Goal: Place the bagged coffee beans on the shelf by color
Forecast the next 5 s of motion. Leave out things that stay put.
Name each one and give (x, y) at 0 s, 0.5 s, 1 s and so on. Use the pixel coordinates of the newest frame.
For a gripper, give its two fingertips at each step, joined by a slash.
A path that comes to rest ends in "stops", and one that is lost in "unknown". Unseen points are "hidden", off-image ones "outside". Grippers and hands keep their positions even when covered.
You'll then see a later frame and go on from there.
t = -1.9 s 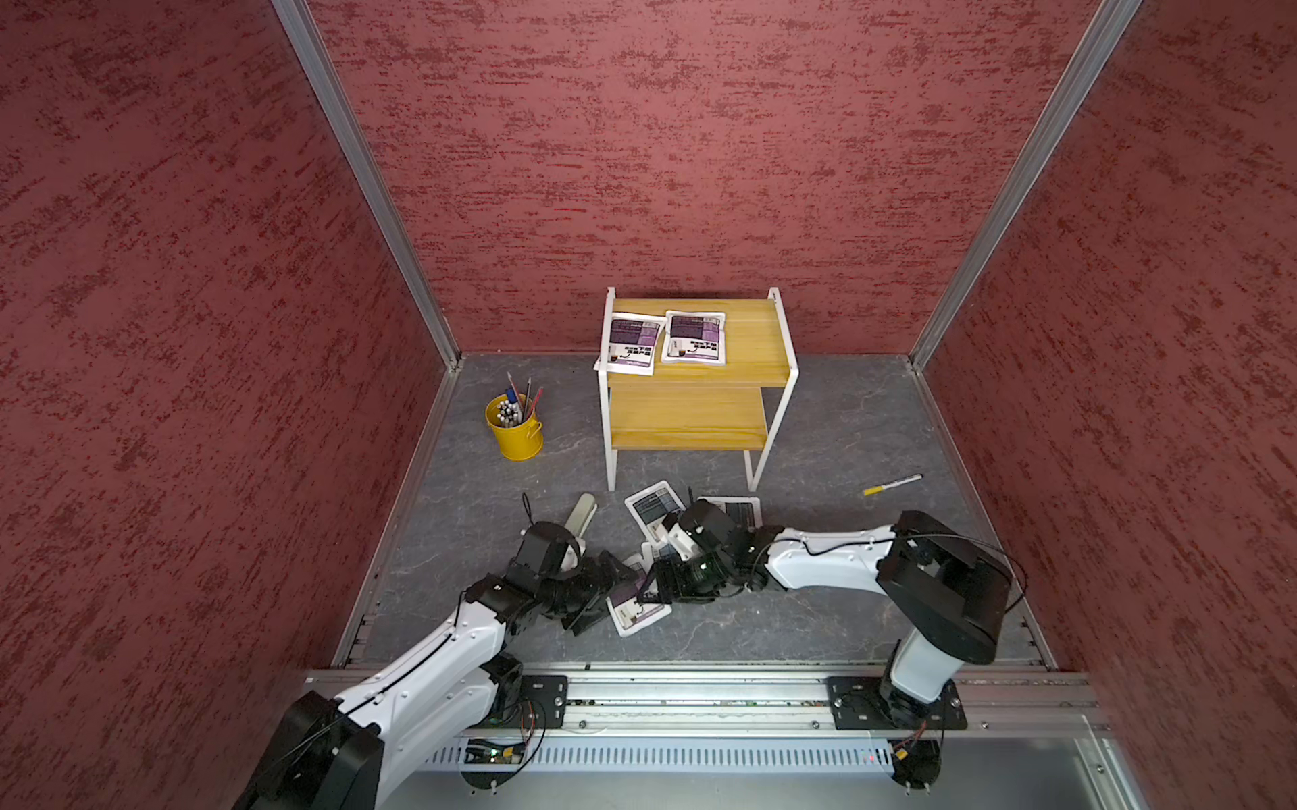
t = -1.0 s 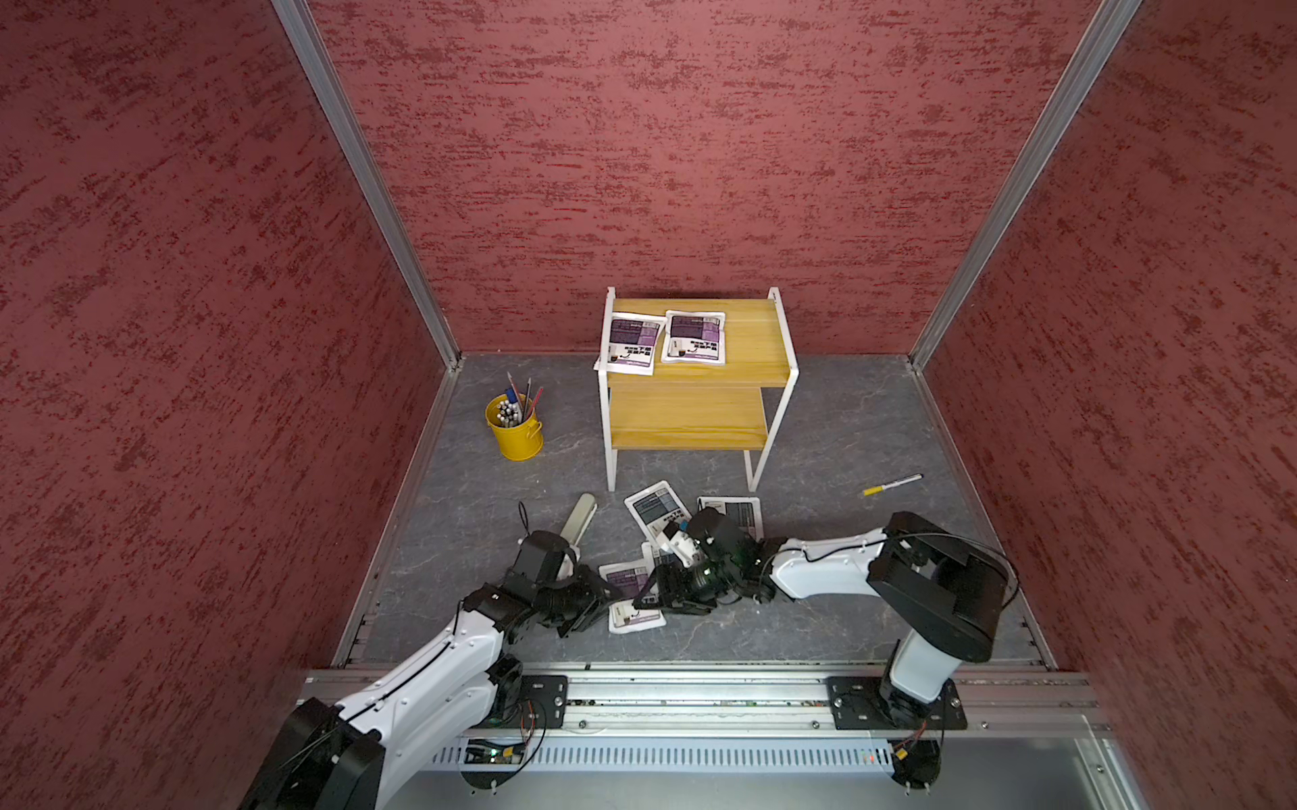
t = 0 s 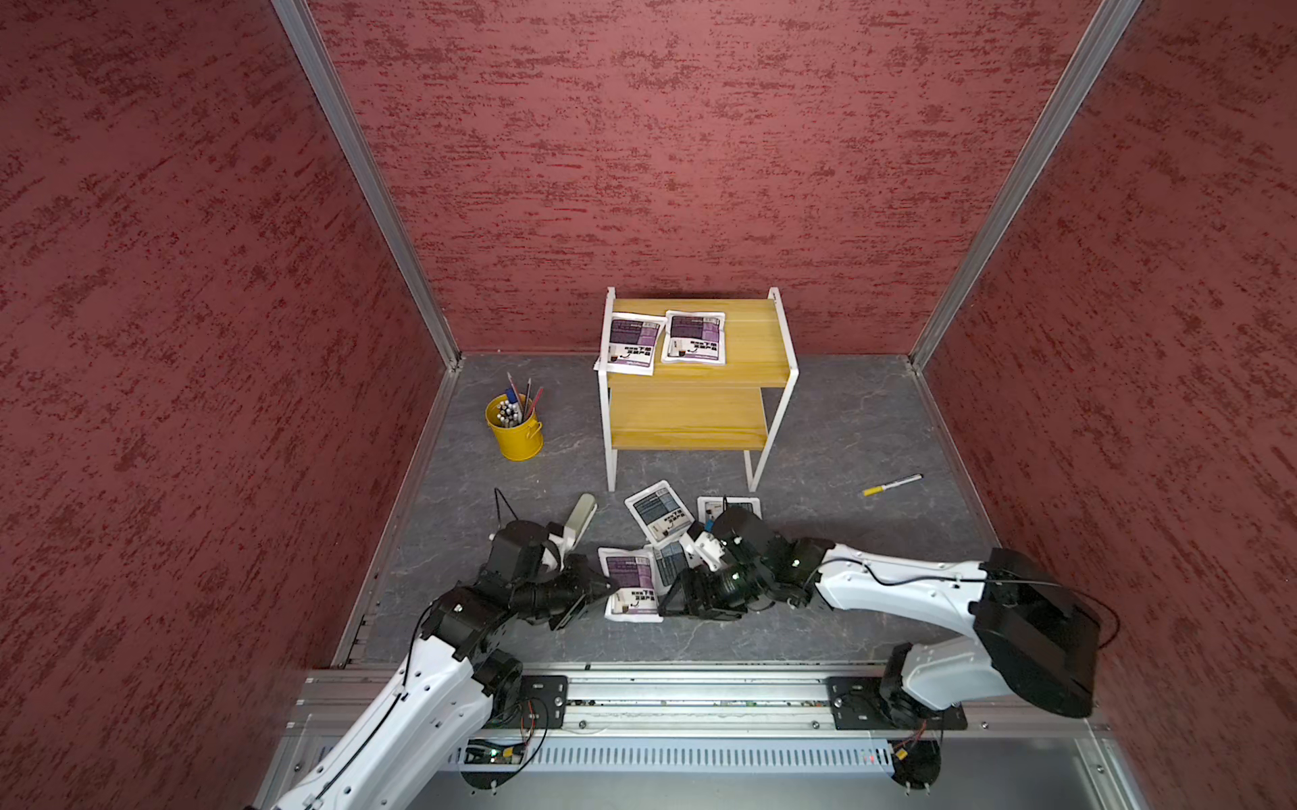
purple coffee bag: (630, 583) (663, 529) (695, 411) (707, 383) (714, 386) (717, 386) (722, 373) (730, 348) (747, 302) (753, 311) (752, 328)
robot's left gripper: (618, 588)/(618, 587) (643, 533)/(644, 532) (672, 419)/(672, 418) (686, 392)/(686, 391) (693, 396)/(693, 395) (693, 396)/(693, 395) (693, 396)/(693, 393) (679, 403)/(685, 372) (630, 445)/(656, 419) (608, 474)/(638, 447) (605, 479)/(635, 451)
robot's right gripper: (660, 612)/(687, 615) (707, 507)/(722, 520) (736, 439)/(738, 453) (729, 422)/(730, 435) (729, 417)/(730, 426) (730, 417)/(731, 422) (730, 418)/(730, 419) (736, 388)/(736, 389) (757, 318)/(758, 320) (761, 330)/(762, 333) (760, 338)/(762, 342)

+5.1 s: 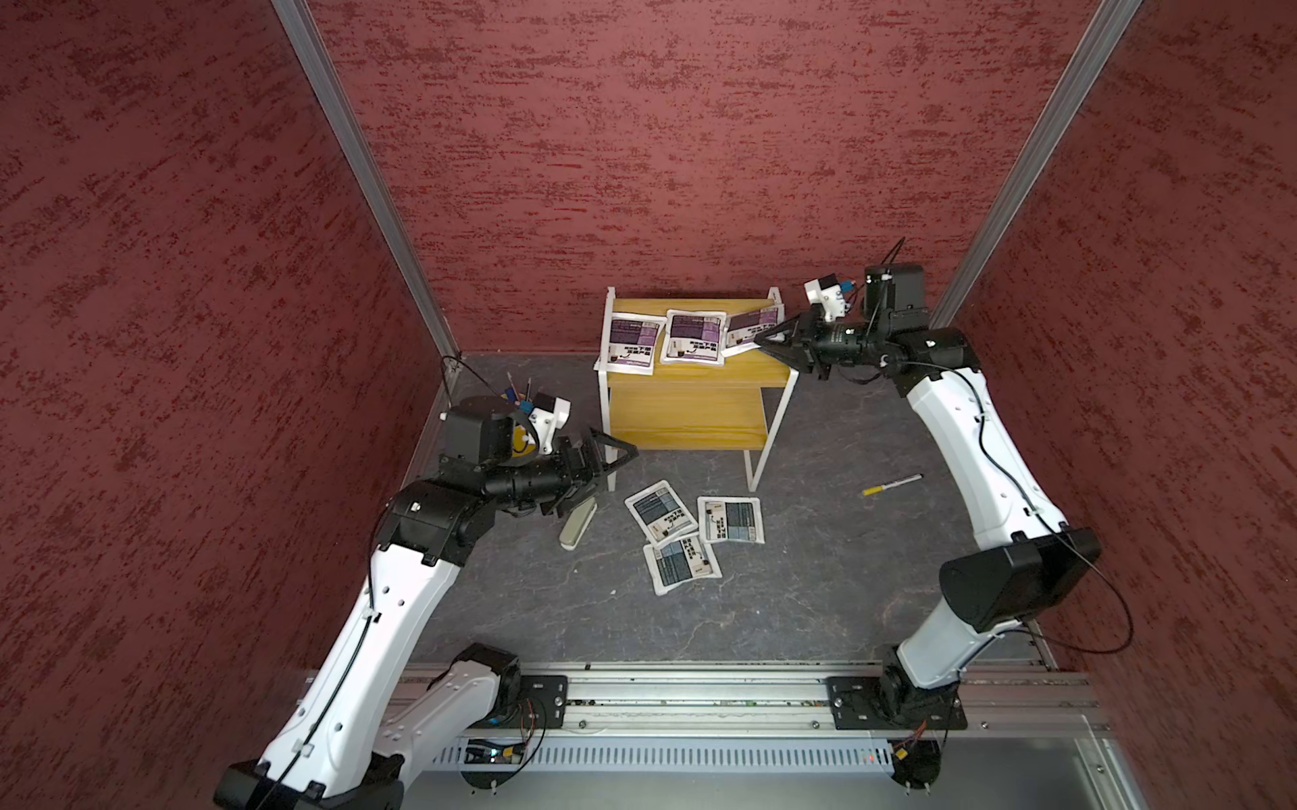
robot's left gripper: (605, 480)/(635, 451) (604, 483)/(634, 454) (605, 486)/(633, 456) (602, 487)/(630, 456) (600, 488)/(628, 457) (599, 492)/(626, 461) (599, 498)/(626, 467) (601, 507)/(628, 476) (628, 558)/(660, 535) (631, 589)/(661, 564) (638, 575)/(668, 552)
robot's right gripper: (760, 337)/(763, 344) (763, 327)/(775, 347) (781, 328)/(804, 351) (771, 317)/(793, 340) (766, 310)/(788, 332) (762, 307)/(783, 329) (769, 314)/(793, 335) (784, 312)/(809, 333) (801, 458)/(826, 477) (766, 552)/(789, 575) (729, 556)/(752, 576)

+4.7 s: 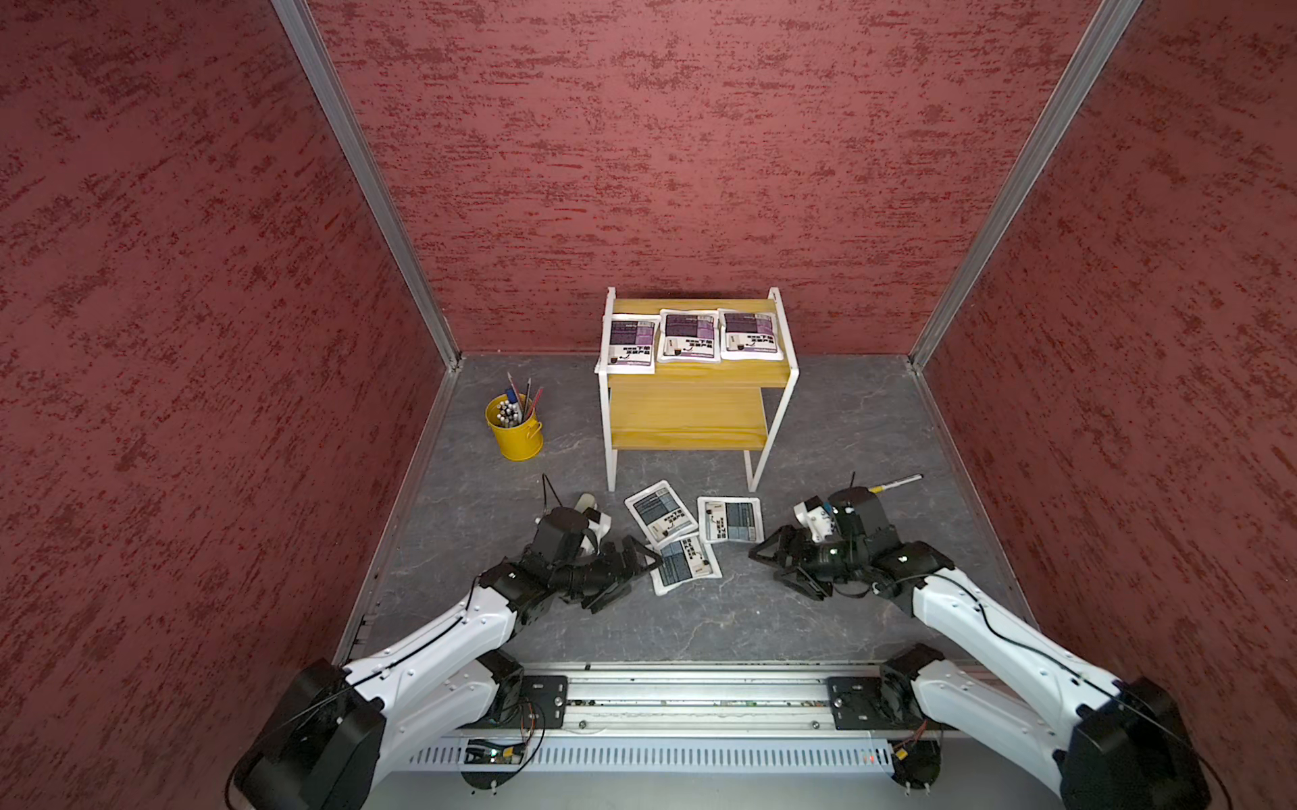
blue-grey coffee bag: (681, 563) (681, 563) (681, 563) (681, 563) (690, 567) (706, 573) (714, 571) (715, 572) (712, 575) (707, 576) (698, 571)
robot's left gripper: (631, 586)/(662, 561) (638, 573)/(669, 552) (639, 538)/(671, 524) (646, 538)/(677, 524) (656, 548)/(686, 537) (680, 578)/(710, 574) (696, 587)/(724, 583) (701, 590)/(721, 584) (702, 599)/(705, 597) (691, 608)/(692, 607) (699, 581)/(701, 581)
robot's right gripper: (749, 556)/(772, 577) (722, 553)/(743, 573) (718, 552)/(739, 572) (721, 551)/(742, 571) (722, 553)/(744, 573) (726, 563)/(748, 583) (728, 570)/(749, 589) (725, 578)/(735, 588) (723, 577)/(735, 587) (735, 578)/(748, 590) (731, 550)/(744, 564)

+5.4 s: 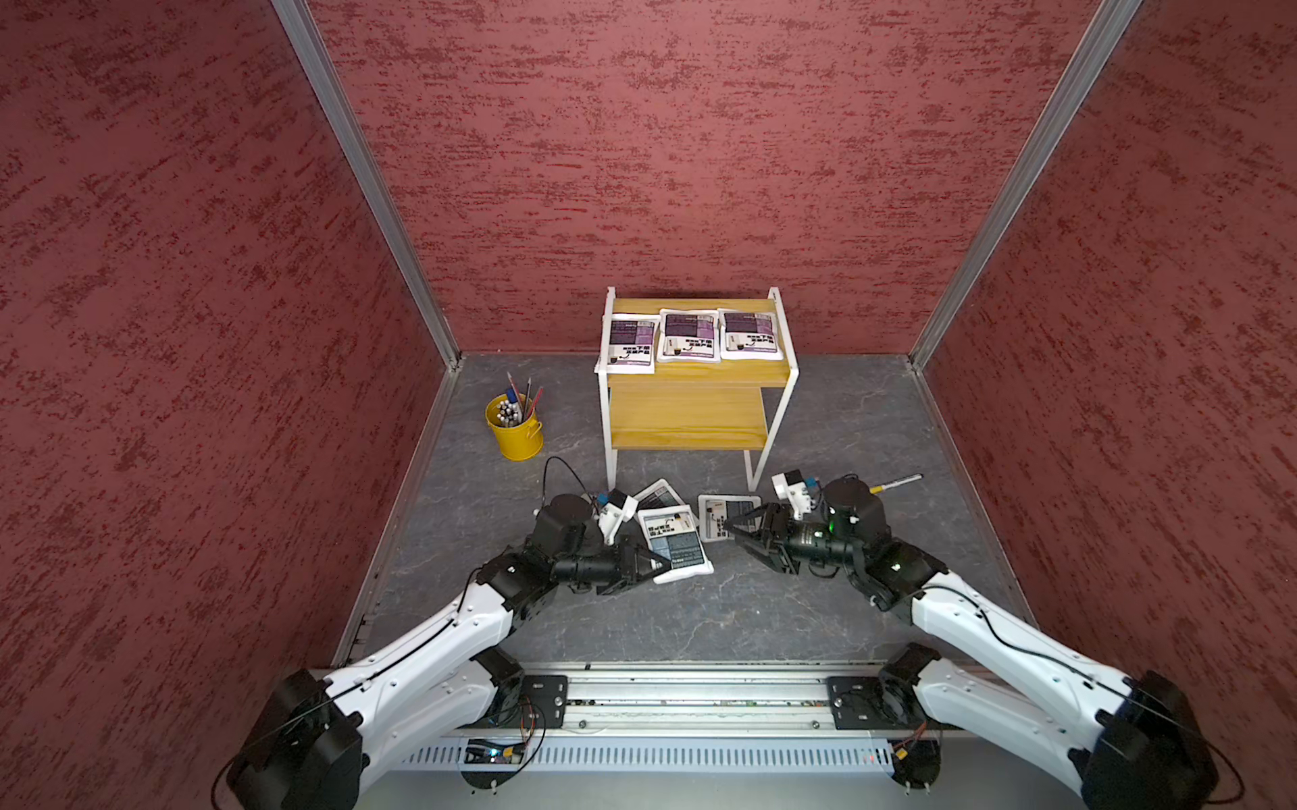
blue-grey coffee bag: (675, 545) (670, 524) (659, 515) (653, 514) (647, 486) (640, 452) (651, 427) (642, 417) stops
robot's left gripper: (668, 567)/(670, 566) (664, 545)/(666, 544) (651, 540)/(652, 539) (648, 539)/(649, 538) (623, 542)/(640, 528) (594, 547)/(614, 525) (591, 558)/(613, 535) stops
robot's right gripper: (723, 527)/(732, 542) (687, 518)/(695, 533) (669, 526)/(676, 535) (665, 531)/(667, 535) (661, 516)/(663, 517) (651, 469)/(653, 470) (658, 442)/(660, 443) (650, 429)/(651, 430) (641, 426)/(647, 431) (645, 418)/(665, 435) (655, 428)/(687, 450)

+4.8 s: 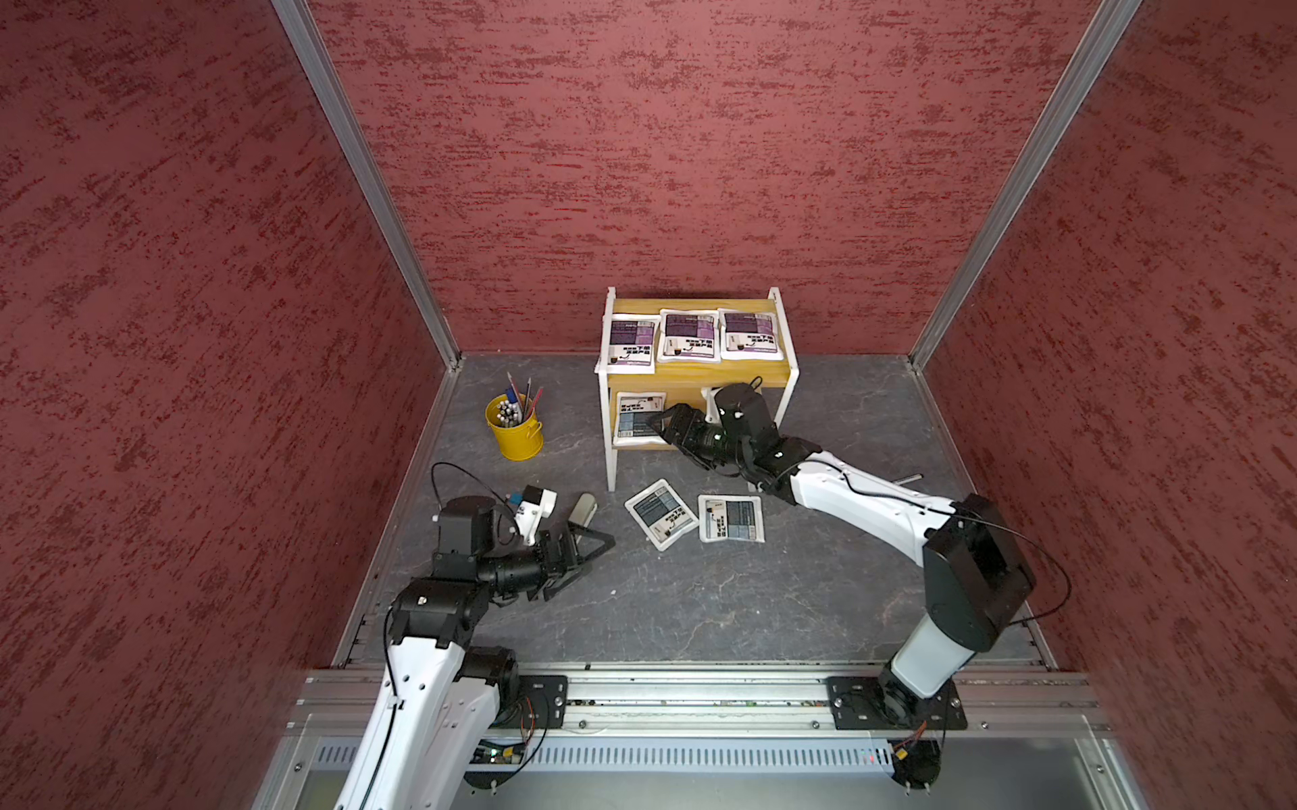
blue-grey coffee bag: (730, 520) (730, 520) (730, 520) (730, 520) (715, 523) (704, 525) (701, 528) (696, 530) (694, 534) stops
robot's left gripper: (591, 564)/(613, 542) (598, 573)/(617, 547) (637, 565)/(663, 545) (629, 556)/(652, 540) (612, 557)/(633, 539) (611, 566)/(632, 548) (614, 579)/(635, 558) (624, 578)/(647, 557) (642, 557)/(664, 540) (659, 550)/(680, 539) (671, 558)/(684, 551)
robot's right gripper: (652, 420)/(676, 439) (679, 476)/(714, 493) (742, 525)/(779, 548) (739, 518)/(769, 537) (709, 532)/(736, 547) (711, 538)/(743, 549) (723, 521)/(755, 532) (702, 518)/(730, 527) (700, 540)/(727, 549) (690, 524)/(715, 533) (684, 539)/(701, 547)

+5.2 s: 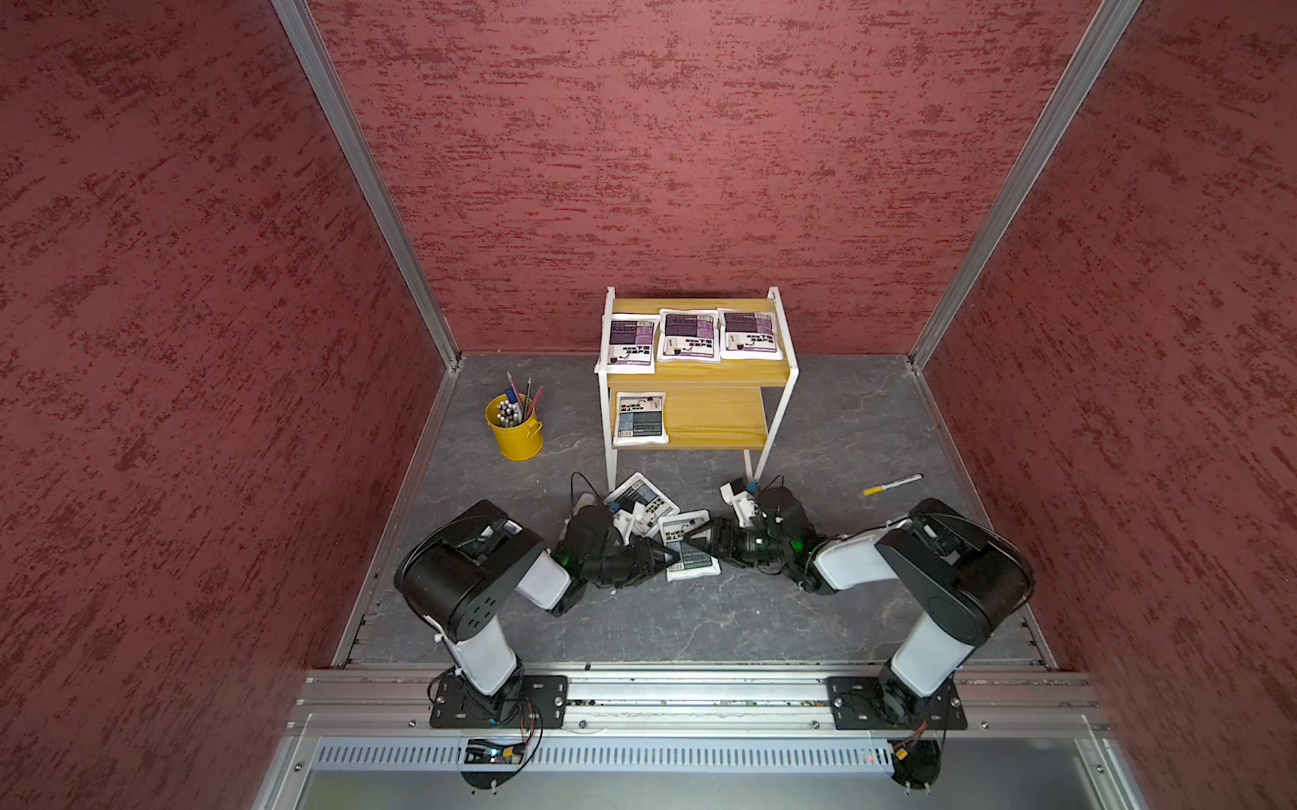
blue-grey coffee bag: (689, 545) (685, 549) (681, 555) (677, 547) (672, 525) (673, 511) (671, 506) (667, 504) (672, 497) (688, 463) (687, 437)
robot's left gripper: (671, 563)/(679, 558) (676, 561)/(677, 561) (666, 570)/(667, 569) (664, 556)/(665, 556) (653, 542)/(654, 541) (655, 527)/(656, 527) (654, 524)/(654, 523) (649, 521)/(650, 521) (644, 524)/(649, 518) (604, 530)/(621, 507) (594, 549)/(612, 524)
robot's right gripper: (685, 540)/(702, 549) (686, 543)/(703, 552) (705, 550)/(727, 563) (713, 548)/(735, 564) (702, 522)/(714, 543) (686, 513)/(694, 531) (684, 519)/(687, 527) (679, 528)/(681, 533) (683, 529)/(684, 530) (700, 485)/(700, 486) (693, 458)/(694, 459)

